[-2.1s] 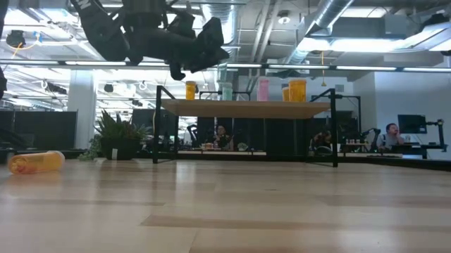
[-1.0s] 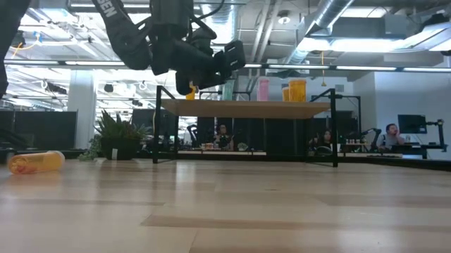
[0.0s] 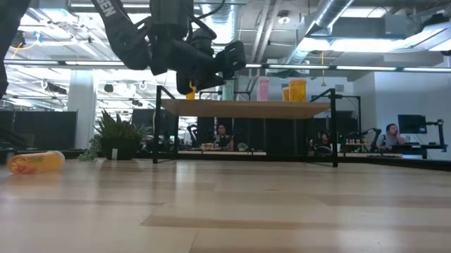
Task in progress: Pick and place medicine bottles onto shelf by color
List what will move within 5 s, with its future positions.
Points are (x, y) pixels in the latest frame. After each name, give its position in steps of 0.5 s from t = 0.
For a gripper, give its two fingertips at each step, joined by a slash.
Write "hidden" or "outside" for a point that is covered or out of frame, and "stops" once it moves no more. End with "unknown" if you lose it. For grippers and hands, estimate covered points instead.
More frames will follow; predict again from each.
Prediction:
robot's left gripper: (228, 82)/(239, 77) (225, 77)/(238, 73) (217, 45)/(233, 41) (188, 15)/(199, 6) (77, 109)/(80, 104) (49, 136)/(60, 129) (40, 149)/(59, 141) (44, 161)/(63, 155) (39, 171)/(53, 168) (69, 161)/(77, 157) (59, 160)/(66, 155)

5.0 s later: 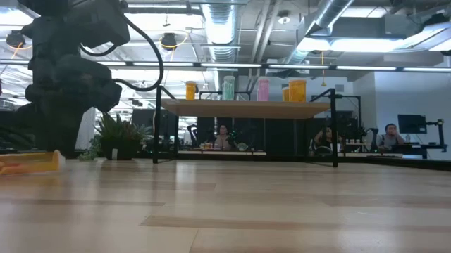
orange medicine bottle: (30, 163) (28, 163) (25, 164) (80, 145) (161, 69) (183, 66) (187, 84) (189, 88) stops
robot's left gripper: (59, 160)/(66, 155) (55, 162)/(64, 155) (53, 163)/(59, 158) (87, 151)/(91, 146) (174, 50)/(180, 47) (191, 66)/(197, 65) (187, 77)/(193, 77) (186, 81)/(192, 80) (186, 82)/(196, 81) (187, 76)/(200, 74) (168, 27)/(182, 22)

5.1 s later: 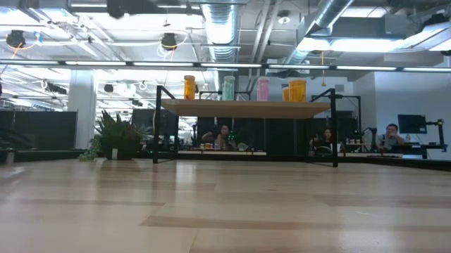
robot's left gripper: (167, 14)/(180, 7) outside outside (104, 0)/(104, 0) outside (84, 26)/(84, 26) (35, 9)/(35, 9) (48, 19)/(48, 19) (57, 21)/(57, 21) stops
robot's right gripper: outside outside outside outside (369, 22)/(369, 22) (358, 64)/(357, 65) stops

